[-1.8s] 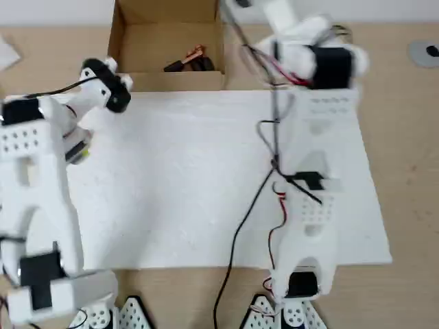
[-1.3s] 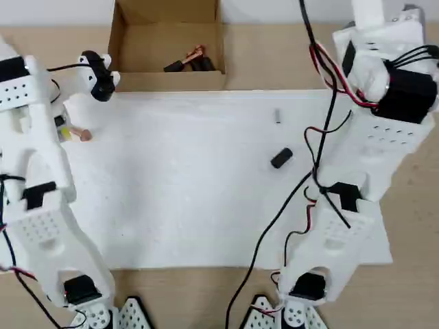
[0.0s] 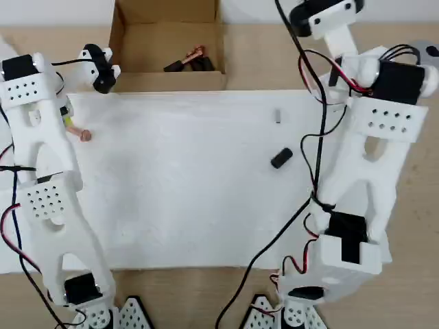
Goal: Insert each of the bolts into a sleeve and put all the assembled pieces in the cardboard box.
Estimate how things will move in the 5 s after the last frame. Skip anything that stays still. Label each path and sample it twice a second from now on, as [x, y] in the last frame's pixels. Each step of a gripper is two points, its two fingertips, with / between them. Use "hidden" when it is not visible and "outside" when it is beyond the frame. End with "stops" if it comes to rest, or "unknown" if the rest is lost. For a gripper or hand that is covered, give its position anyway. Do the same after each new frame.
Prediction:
copper bolt: [78, 132] [80, 125] [83, 118] [86, 111] [86, 111] [86, 112] [87, 116] [90, 126] [92, 136] [92, 145] [91, 154]
left gripper: [73, 124]/[70, 130] [74, 119]/[71, 125] [75, 114]/[72, 121] [75, 108]/[73, 116] [81, 109]/[81, 117] [85, 109]/[87, 117] [88, 112]/[91, 120] [91, 121]/[94, 129] [93, 131]/[97, 138] [94, 138]/[98, 146] [96, 146]/[100, 154]
right gripper: [331, 97]/[354, 88] [329, 98]/[352, 89] [327, 99]/[350, 90] [325, 100]/[348, 90] [324, 100]/[347, 90] [323, 100]/[345, 91] [315, 103]/[338, 93] [305, 109]/[327, 100] [298, 114]/[320, 106] [294, 118]/[316, 109] [290, 121]/[312, 112]

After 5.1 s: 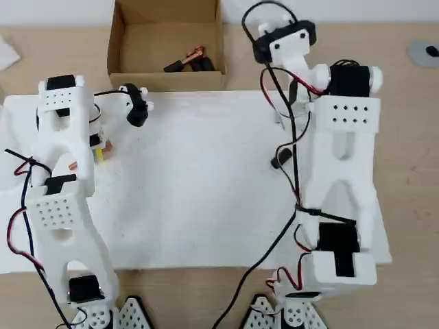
right gripper: [289, 122]/[311, 113] [287, 132]/[308, 130] [284, 142]/[305, 147] [279, 151]/[298, 159] [277, 153]/[295, 162] [279, 154]/[297, 162] [254, 161]/[274, 164] [259, 158]/[279, 163] [281, 151]/[298, 161] [280, 154]/[295, 164] [280, 156]/[293, 167]

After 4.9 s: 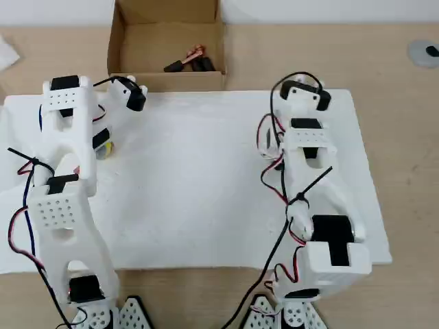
copper bolt: [93, 158] [93, 158] [93, 158] [93, 158] [92, 119] [44, 88] [36, 105] [65, 102] [110, 92] [164, 92] [189, 103]
black sleeve: [284, 163] [289, 165] [276, 168] [272, 168] hidden hidden hidden hidden [189, 161] [195, 157] [196, 159]
left gripper: [100, 147]/[106, 154] [100, 147]/[106, 154] [100, 147]/[106, 154] [100, 147]/[106, 154] [93, 109]/[102, 111] [36, 78]/[48, 73] [30, 105]/[44, 98] [60, 103]/[76, 99] [106, 92]/[123, 90] [160, 91]/[176, 92] [184, 99]/[198, 102]
right gripper: [279, 156]/[293, 166] [284, 158]/[295, 170] [274, 161]/[281, 172] [273, 162]/[277, 172] [245, 150]/[253, 150] [228, 141]/[239, 137] [233, 149]/[245, 144] [202, 162]/[217, 151] [181, 166]/[197, 152] [187, 163]/[203, 148] [188, 166]/[204, 150]

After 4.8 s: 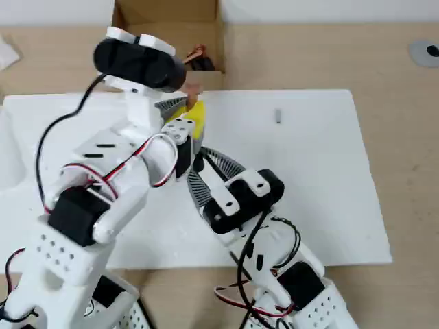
copper bolt: [191, 104] [185, 102] [178, 101] [183, 102] [189, 102] [186, 104] [187, 111] [185, 118] [184, 126] [189, 133] [195, 138]
left gripper: [187, 99]/[200, 102] [180, 99]/[193, 101] [173, 98]/[187, 100] [179, 98]/[192, 100] [185, 99]/[197, 100] [180, 100]/[194, 103] [182, 108]/[195, 111] [180, 117]/[194, 119] [177, 126]/[193, 128] [156, 124]/[169, 124] [130, 119]/[140, 117]
right gripper: [189, 166]/[204, 149] [188, 165]/[203, 150] [188, 165]/[203, 150] [187, 164]/[203, 150] [187, 164]/[203, 150] [187, 165]/[203, 150] [187, 166]/[202, 151] [187, 167]/[202, 152] [187, 167]/[202, 153] [188, 161]/[204, 148] [190, 153]/[206, 142]

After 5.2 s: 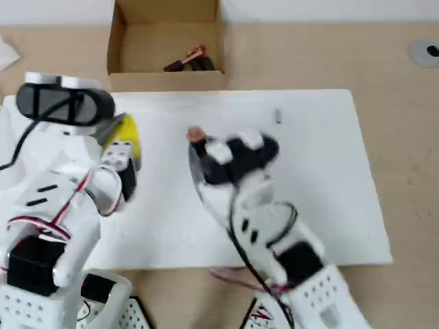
copper bolt: [198, 141] hidden hidden hidden hidden hidden [181, 58] stops
black sleeve: [201, 151] hidden hidden hidden hidden hidden [188, 69] stops
left gripper: [120, 117]/[128, 114] [100, 139]/[107, 138] [99, 149]/[105, 149] [102, 154]/[108, 155] [102, 154]/[108, 155] [102, 163]/[108, 164] [104, 176]/[110, 177] [108, 195]/[115, 196] [113, 203]/[119, 203] [116, 212]/[123, 213] [117, 215]/[123, 215]
right gripper: [191, 150]/[207, 140] [186, 75]/[199, 68] [183, 65]/[195, 59] [181, 69]/[195, 63] [183, 65]/[201, 58] [208, 56]/[231, 47] [244, 103]/[266, 94] [251, 199]/[263, 195] [244, 214]/[253, 210] [239, 220]/[246, 216] [238, 221]/[245, 217]

